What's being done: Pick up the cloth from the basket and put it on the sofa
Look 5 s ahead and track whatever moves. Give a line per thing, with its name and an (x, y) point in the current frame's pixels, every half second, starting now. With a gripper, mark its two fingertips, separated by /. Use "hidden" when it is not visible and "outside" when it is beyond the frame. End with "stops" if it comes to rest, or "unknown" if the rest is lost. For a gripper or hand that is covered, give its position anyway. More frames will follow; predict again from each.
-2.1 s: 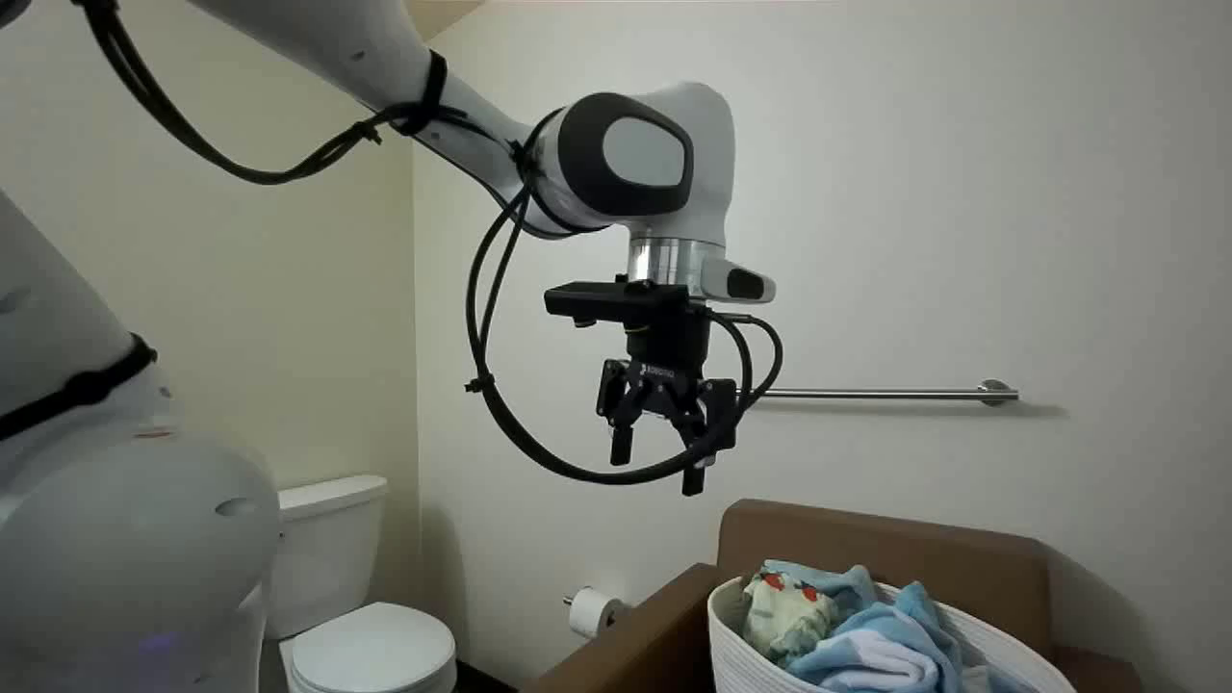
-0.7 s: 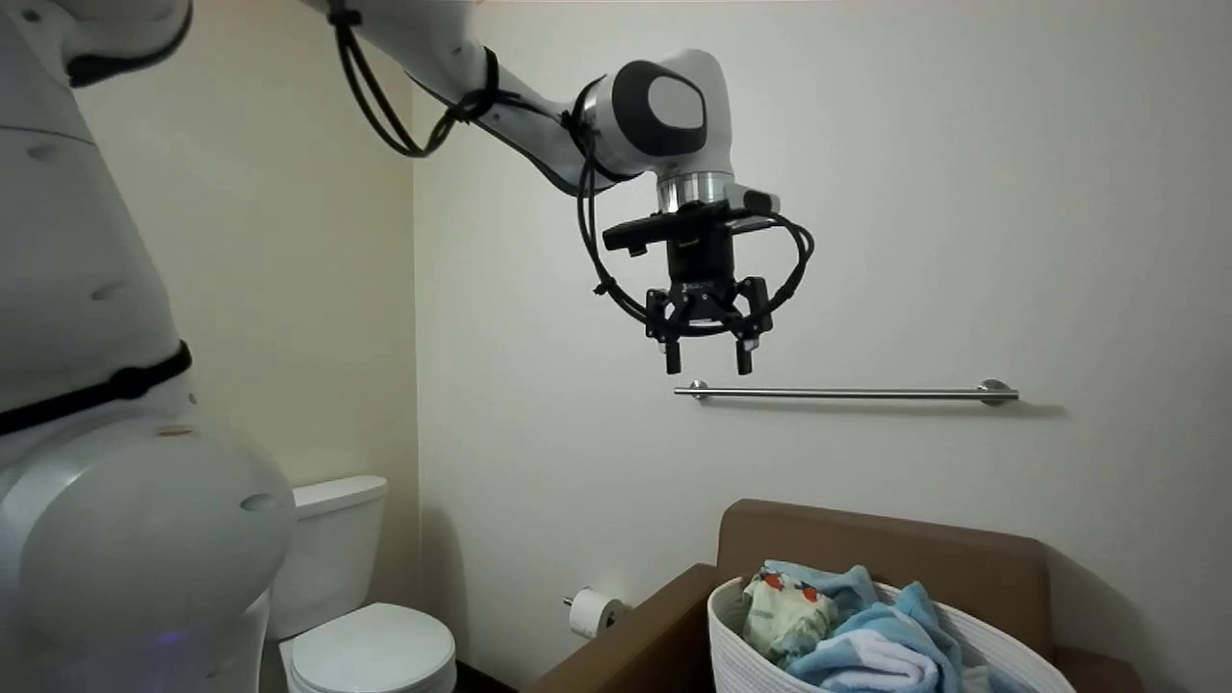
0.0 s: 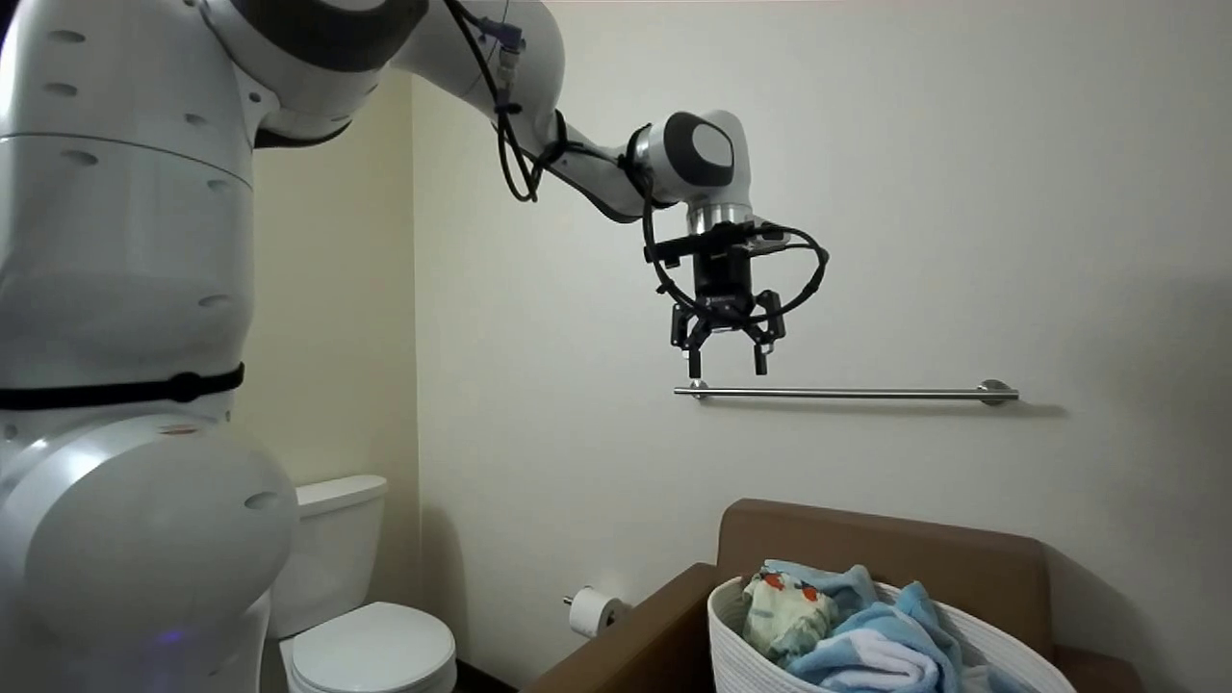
gripper: (760, 375)/(699, 379) (764, 393)/(708, 391) (788, 446)/(739, 434) (819, 528)/(771, 510) (832, 602)/(784, 583) (785, 630)/(742, 613) (770, 621)/(749, 613) (729, 611)/(725, 610) (695, 542)/(692, 541) (697, 519)/(683, 506) (742, 499)/(722, 474)

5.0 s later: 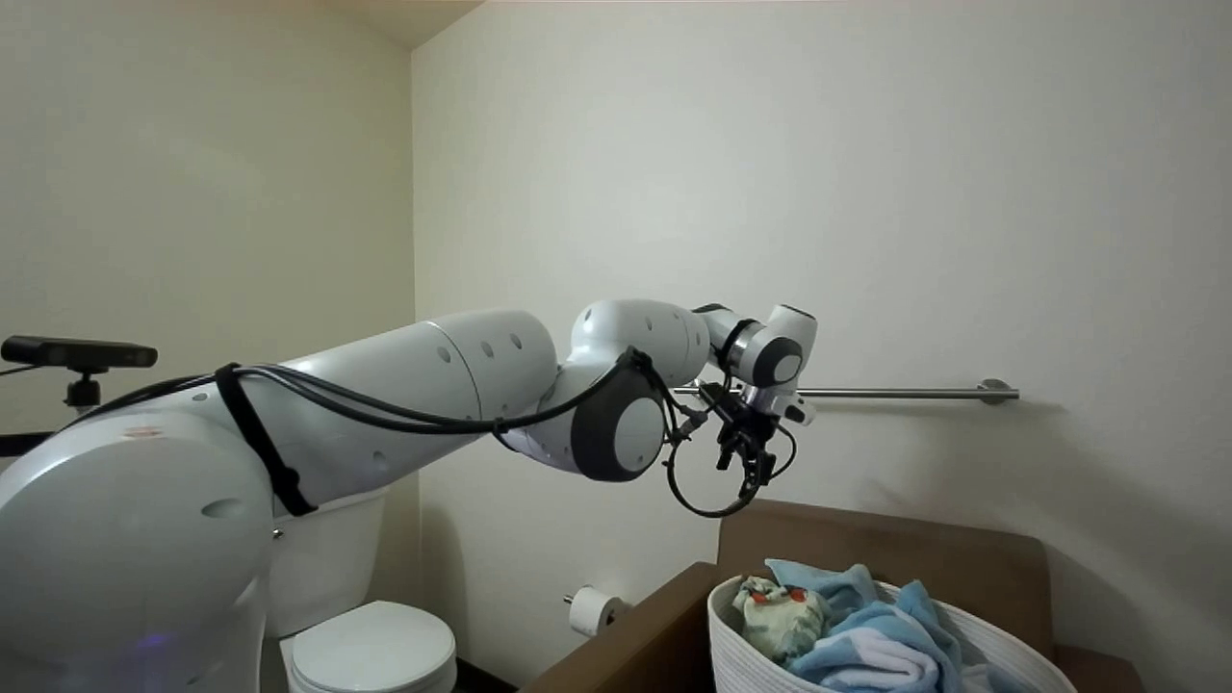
pale green patterned cloth: (782, 624) (782, 624) (782, 624) (782, 624) (782, 624) (782, 624) (782, 624) (782, 626) (781, 631) (777, 640) (774, 649)
gripper: (742, 499)/(722, 474) (792, 505)/(778, 481) (781, 530)/(776, 515) (745, 569)/(742, 567) (737, 577)/(738, 573) (758, 571)/(762, 558) (761, 574)/(766, 559) (772, 595)/(784, 577) (785, 609)/(808, 598) (769, 642)/(795, 648) (775, 654)/(787, 656)

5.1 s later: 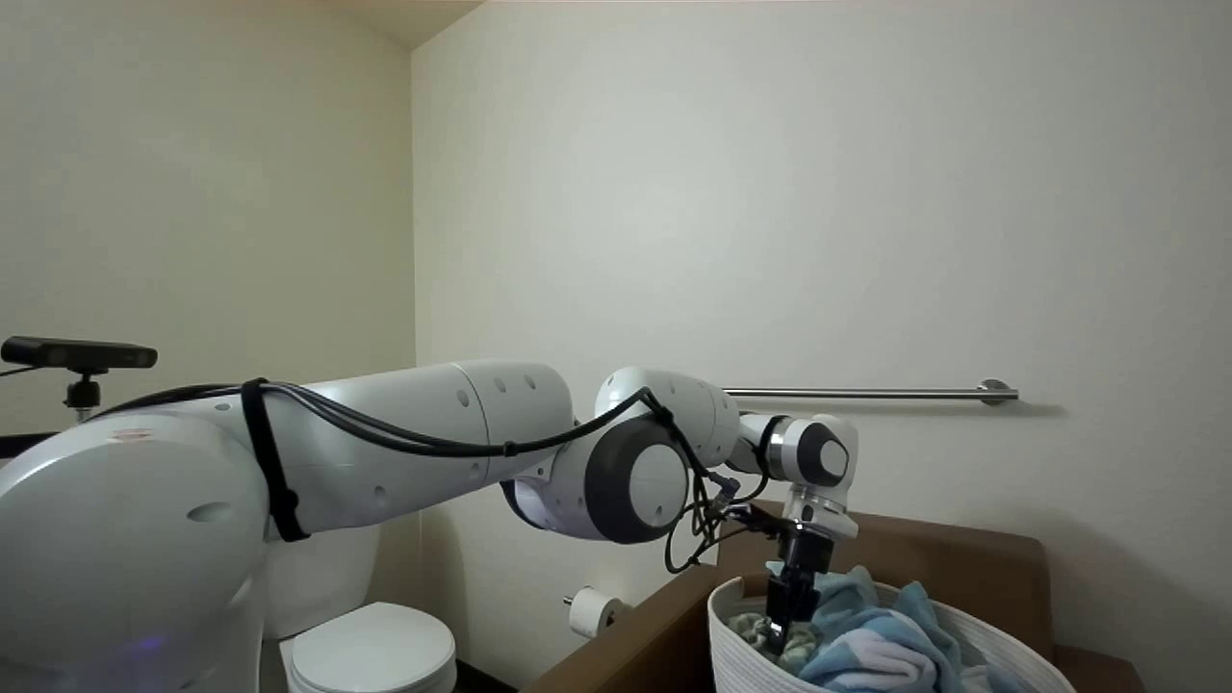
pale green patterned cloth: (774, 651) (778, 641) (780, 612) (782, 555) (760, 522) (717, 510) (670, 520) (647, 533) (644, 542) (648, 550) (657, 561)
gripper: (777, 654)/(788, 656) (791, 645)/(794, 645) (796, 594)/(798, 594) (796, 509)/(797, 508) (769, 468)/(770, 466) (728, 454)/(728, 453) (684, 466)/(682, 466) (656, 471)/(654, 472) (662, 487)/(659, 488) (662, 488)/(659, 490) (667, 498)/(663, 499)

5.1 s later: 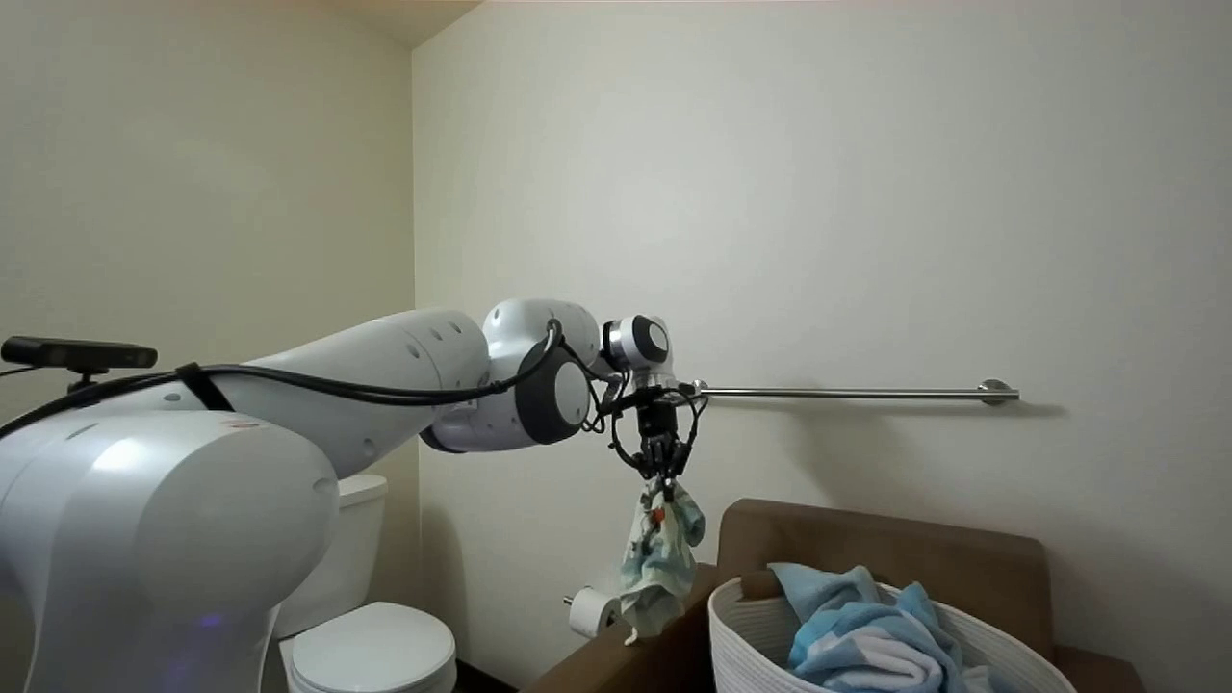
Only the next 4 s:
pale green patterned cloth: (658, 562) (660, 582) (659, 589) (657, 584) (659, 581) hidden hidden hidden hidden
gripper: (669, 501)/(664, 502) (669, 536)/(665, 537) (659, 544)/(654, 545) (657, 530)/(653, 532) (662, 528)/(658, 530) (665, 524)/(649, 530) (671, 513)/(638, 527) (682, 506)/(642, 521) (699, 480)/(658, 493)

